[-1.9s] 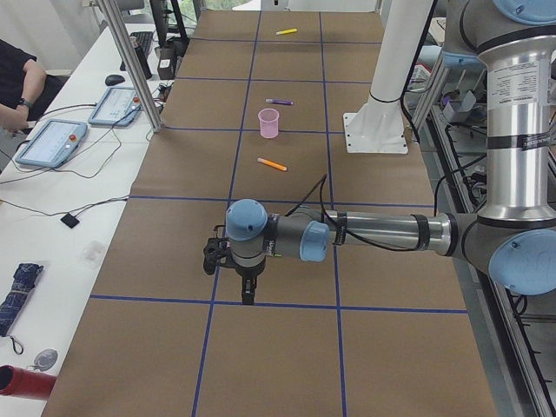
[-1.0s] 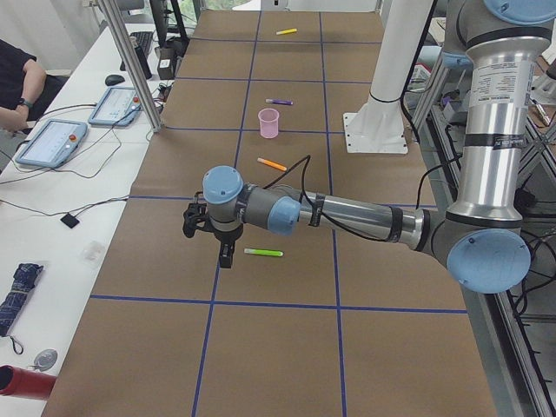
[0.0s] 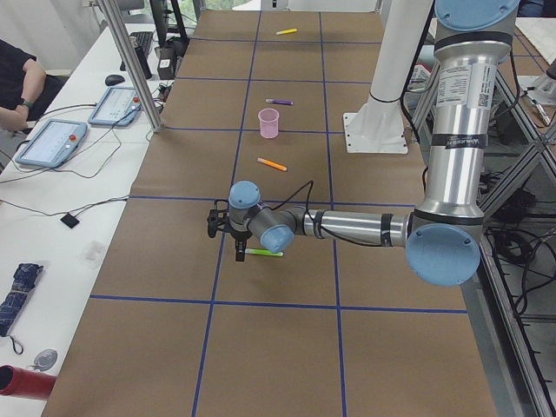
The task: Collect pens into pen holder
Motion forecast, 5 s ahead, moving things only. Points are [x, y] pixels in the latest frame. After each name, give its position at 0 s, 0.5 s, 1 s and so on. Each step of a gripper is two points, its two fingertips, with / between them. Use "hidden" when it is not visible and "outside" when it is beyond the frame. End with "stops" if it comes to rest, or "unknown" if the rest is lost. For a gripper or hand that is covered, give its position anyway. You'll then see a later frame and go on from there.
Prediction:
green highlighter pen: [263, 253] [263, 253] [263, 253] [263, 253] [263, 253] [263, 253] [263, 253] [263, 253] [263, 253] [262, 249] [258, 240]
robot's left gripper: [240, 258]/[241, 235] [244, 262]/[247, 240] [250, 258]/[252, 238] [259, 255]/[262, 236] [262, 260]/[265, 241] [262, 259]/[265, 244] [262, 260]/[265, 247] [262, 260]/[264, 248] [262, 258]/[263, 250] stops

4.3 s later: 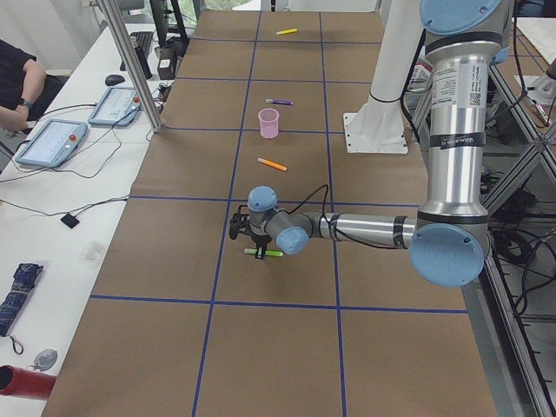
green highlighter pen: [263, 253] [259, 244] [255, 235] [251, 224] [242, 200] [233, 176] [226, 157] [224, 149] stops
robot's left gripper: [262, 257]/[263, 251] [261, 256]/[262, 251] [257, 252]/[257, 248] [248, 228]/[249, 223] [234, 194]/[235, 190] [226, 172]/[227, 168] [224, 161]/[224, 157] [221, 152]/[222, 149] stops
robot's right gripper: [273, 14]/[273, 9] [273, 14]/[273, 9] [272, 14]/[272, 9] [270, 17]/[270, 12] [268, 26]/[266, 20] [274, 30]/[271, 23] [279, 32]/[275, 26] [283, 34]/[279, 27] stops

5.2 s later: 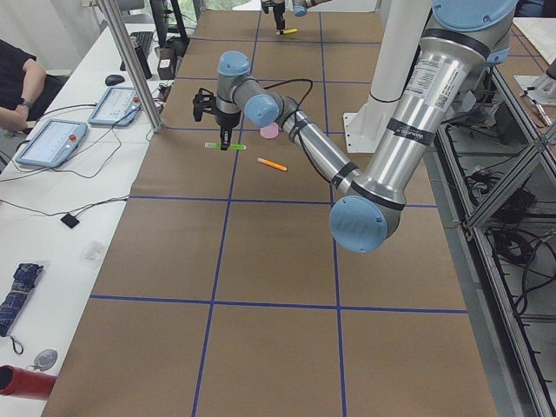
green highlighter pen: [225, 146] [225, 146] [225, 146] [225, 145] [225, 145] [225, 141] [226, 134] [233, 121] [240, 110] [245, 109] [249, 108]
yellow highlighter pen: [287, 31] [287, 31] [287, 31] [287, 31] [287, 31] [286, 32] [282, 32] [272, 26] [263, 21] [257, 19] [251, 18]
robot's left gripper: [224, 150]/[224, 146] [224, 150]/[224, 147] [223, 150]/[224, 146] [223, 149]/[223, 146] [223, 149]/[223, 146] [223, 147]/[223, 144] [221, 139]/[222, 136] [225, 126]/[225, 123] [243, 111]/[242, 108] [255, 104]/[254, 101] [247, 106]/[246, 103]
robot's right gripper: [281, 37]/[278, 32] [279, 37]/[277, 33] [279, 36]/[278, 35] [279, 37]/[278, 35] [279, 37]/[278, 35] [279, 37]/[278, 36] [275, 36]/[274, 35] [262, 28]/[262, 27] [252, 22]/[252, 21] [242, 18]/[242, 17] [238, 17]/[238, 15]

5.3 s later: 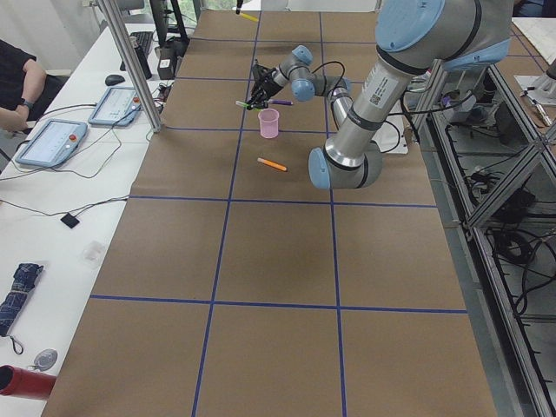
green highlighter pen: [252, 107] [258, 110] [264, 114] [267, 120] [268, 122] [268, 122] hidden hidden hidden hidden hidden
yellow highlighter pen: [248, 17] [248, 17] [247, 16] [245, 16] [242, 19] [238, 22] [237, 27] [236, 33] [236, 38] [238, 41] [239, 44]
robot's left gripper: [248, 110]/[247, 107] [252, 111]/[251, 108] [260, 115]/[260, 112] [263, 116]/[261, 109] [269, 104]/[267, 87] [261, 110]/[262, 95] [258, 131]/[263, 118] [259, 150]/[267, 137] [261, 158]/[269, 144] [261, 165]/[269, 151] [261, 167]/[268, 155]
robot's right gripper: [237, 16]/[237, 15] [237, 16]/[237, 15] [237, 16]/[237, 15] [235, 16]/[235, 15] [229, 15]/[229, 14] [226, 20]/[226, 19] [224, 24]/[224, 23] [223, 29]/[224, 28] [225, 34]/[225, 34] [227, 37]/[227, 36] [227, 39]/[228, 38]

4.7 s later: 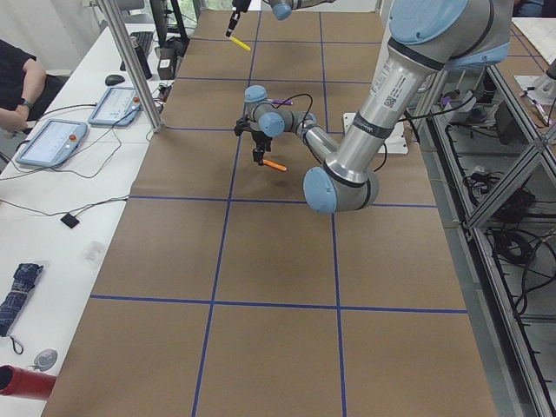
orange highlighter pen: [272, 164] [272, 164] [272, 164] [273, 163] [274, 162] [269, 158] [256, 150] [244, 143] [239, 143] [233, 143] [232, 144]
yellow highlighter pen: [239, 43] [239, 44] [238, 45] [238, 45] [238, 45] [238, 46] [239, 49] [240, 53] [248, 70] [257, 87] hidden
robot's left gripper: [261, 166]/[269, 153] [261, 168]/[268, 156] [262, 168]/[267, 158] [263, 167]/[266, 160] [264, 165]/[266, 161] [265, 161]/[266, 159] [257, 154]/[259, 151] [231, 144]/[232, 140] [220, 141]/[221, 137] stops
robot's right gripper: [227, 38]/[227, 37] [227, 40]/[227, 39] [226, 40]/[226, 39] [226, 40]/[226, 39] [226, 40]/[227, 39] [227, 39]/[227, 38] [225, 37]/[226, 37] [228, 47]/[228, 46] [243, 65]/[243, 64] [251, 79]/[252, 77] [250, 88]/[251, 86]

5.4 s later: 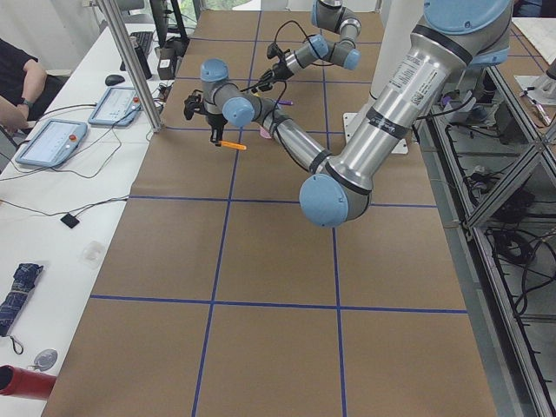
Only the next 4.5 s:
orange highlighter pen: [231, 145] [230, 141] [229, 137] [229, 132] [235, 118] [241, 103] [247, 94] [252, 98] [256, 103] [257, 106]
robot's left gripper: [219, 146]/[219, 143] [219, 147]/[219, 144] [218, 147]/[219, 143] [216, 132]/[217, 129] [216, 111]/[216, 107] [227, 95]/[227, 91] [240, 94]/[240, 90] [249, 100]/[249, 97] [250, 102]/[250, 98] [250, 105]/[250, 102]
robot's right gripper: [252, 92]/[252, 90] [256, 97]/[257, 94] [259, 100]/[260, 93] [260, 97]/[261, 86] [257, 90]/[259, 81] [261, 91]/[262, 80] [262, 94]/[264, 83] [262, 96]/[263, 85] stops

